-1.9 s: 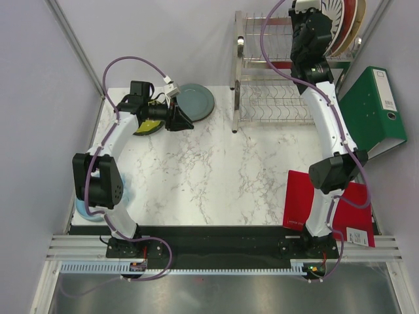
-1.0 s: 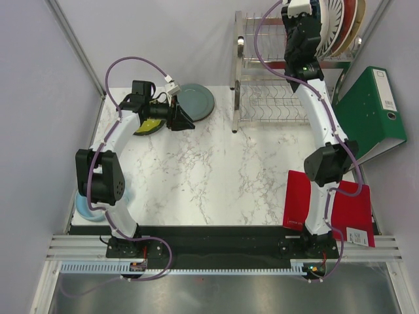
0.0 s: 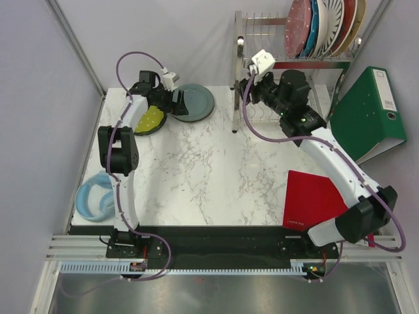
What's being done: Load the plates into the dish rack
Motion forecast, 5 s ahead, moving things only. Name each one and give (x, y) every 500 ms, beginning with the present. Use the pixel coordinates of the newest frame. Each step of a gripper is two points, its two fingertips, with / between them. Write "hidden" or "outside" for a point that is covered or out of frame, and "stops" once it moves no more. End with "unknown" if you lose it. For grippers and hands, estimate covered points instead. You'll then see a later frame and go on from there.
green dotted plate: (143, 116) (143, 116) (143, 116) (143, 116) (144, 116) (143, 114) (144, 115) (150, 126) (162, 138) (185, 150) (200, 164)
dark teal speckled plate: (144, 117) (144, 117) (144, 117) (144, 118) (145, 118) (144, 118) (145, 119) (151, 128) (164, 139) (187, 152) (201, 165)
robot's left gripper: (175, 109)/(188, 113) (149, 116)/(150, 116) (155, 125)/(155, 125) (157, 124)/(157, 124) (157, 124)/(157, 124) (149, 120)/(149, 120) (146, 122)/(146, 122) (158, 130)/(158, 130) (177, 142)/(177, 142) (202, 158)/(202, 158) (212, 182)/(212, 182)
robot's right gripper: (235, 85)/(248, 74) (216, 114)/(225, 108) (216, 117)/(224, 110) (217, 124)/(225, 117) (217, 125)/(226, 118) (218, 124)/(226, 118) (218, 126)/(227, 119) (219, 130)/(227, 123) (220, 135)/(229, 128) (226, 141)/(235, 133) (238, 148)/(248, 141)

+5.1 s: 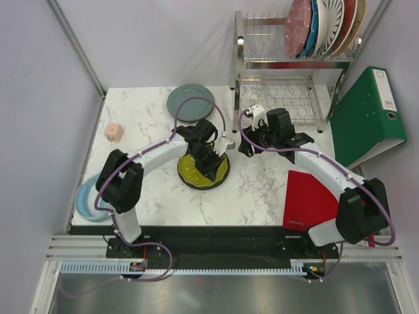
robot's left gripper: (212, 178)/(214, 180) (176, 146)/(194, 152) (171, 144)/(189, 146) (170, 146)/(187, 147) (170, 147)/(187, 148) (170, 147)/(187, 148) (173, 150)/(188, 152) (182, 155)/(191, 162) (192, 158)/(193, 159) stops
robot's right gripper: (239, 150)/(249, 143) (229, 157)/(238, 151) (221, 155)/(228, 151) (223, 158)/(227, 155) (223, 152)/(226, 150) (221, 158)/(225, 156) (222, 157)/(222, 157) (219, 150)/(219, 150) (216, 149)/(216, 148) (214, 162)/(217, 157) (216, 164)/(217, 162)

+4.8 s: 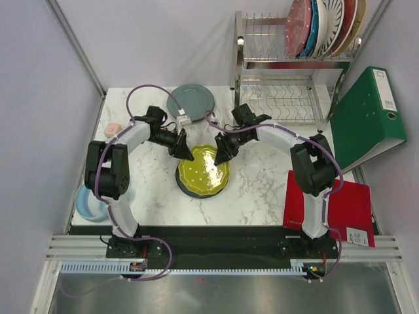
green dotted plate: (204, 170) (205, 168) (207, 159) (206, 116) (213, 84) (228, 43) (257, 18) (292, 15) (287, 24) hidden hidden
robot's left gripper: (193, 157)/(194, 159) (194, 155)/(195, 157) (190, 148)/(195, 156) (166, 100)/(179, 113) (166, 88)/(181, 99) (154, 86)/(172, 97) (169, 118)/(183, 123) (171, 119)/(184, 124) stops
robot's right gripper: (215, 164)/(216, 162) (215, 163)/(218, 160) (217, 156)/(219, 154) (212, 104)/(214, 101) (210, 70)/(214, 67) (233, 31)/(238, 28) outside outside (303, 1)/outside (292, 11)/(298, 9) (292, 10)/(297, 9)

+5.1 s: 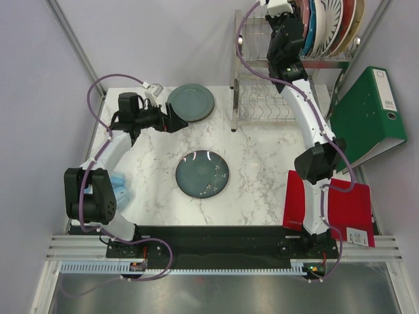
dark teal speckled plate: (202, 174) (202, 174) (202, 174) (202, 174) (207, 178) (209, 175) (210, 172) (212, 173) (206, 133) (211, 73) (242, 47)
robot's left gripper: (175, 121)/(187, 124) (176, 121)/(189, 124) (172, 135)/(185, 138) (175, 159)/(184, 160) (190, 168)/(191, 168) (194, 162)/(194, 162) (195, 158)/(195, 158) (195, 154)/(198, 157) (160, 103)/(171, 111) (150, 115)/(164, 119) (153, 120)/(166, 121)
robot's right gripper: (291, 8)/(299, 6) (290, 6)/(306, 2) (300, 20)/(325, 14) (243, 138)/(257, 130) (233, 158)/(243, 151) (231, 164)/(237, 159) (227, 166)/(230, 163) (227, 165)/(227, 165) (225, 129)/(225, 129) (229, 38)/(229, 38) outside

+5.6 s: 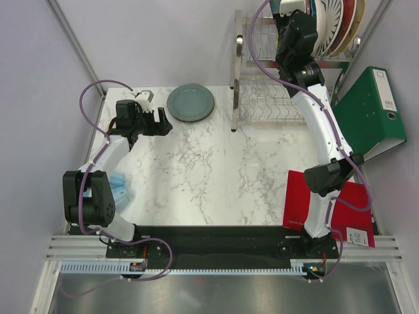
dark teal speckled plate: (279, 16) (278, 19) (278, 22) (278, 25) (278, 26) (278, 26) (278, 26) (279, 26) (280, 27) stops
robot's left gripper: (154, 125)/(172, 126) (155, 125)/(172, 125) (155, 125)/(172, 126) (155, 125)/(172, 126) (157, 126)/(174, 126) (157, 125)/(174, 125) (159, 124)/(175, 124) (160, 124)/(176, 124) (161, 119)/(177, 119) (169, 104)/(182, 101) (169, 115)/(182, 110)
robot's right gripper: (297, 11)/(297, 11) (296, 18)/(296, 18) (289, 27)/(289, 27) (287, 32)/(287, 32) (287, 32)/(287, 32) (287, 33)/(287, 33) (289, 33)/(289, 33) (289, 30)/(291, 30) (292, 22)/(302, 23) (299, 62)/(317, 61) (276, 98)/(293, 94)

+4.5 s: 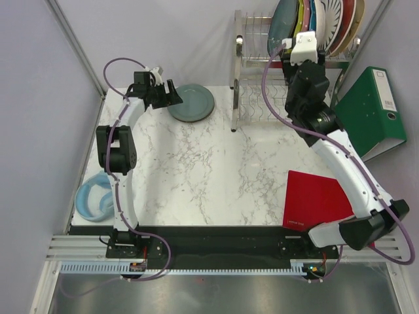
plain grey-green plate: (191, 103) (191, 103) (192, 103) (194, 122) (202, 155) (207, 174) (206, 175) (206, 175) (208, 175) (212, 173) (211, 174)
robot's left gripper: (169, 104)/(182, 101) (169, 115)/(182, 110) (183, 120)/(185, 116) (185, 134)/(186, 132) (187, 169)/(188, 167) (181, 182)/(191, 174) (154, 154)/(171, 154) (156, 150)/(173, 148) (167, 150)/(182, 149) (171, 150)/(185, 149) (178, 152)/(186, 151)
robot's right gripper: (299, 62)/(317, 61) (276, 98)/(293, 94) (268, 106)/(284, 101) (259, 112)/(274, 107) (240, 147)/(253, 139) (237, 167)/(248, 160) (226, 167)/(234, 161) (225, 165)/(232, 158) (226, 164)/(232, 158) (238, 154)/(238, 154) (234, 161)/(240, 157)

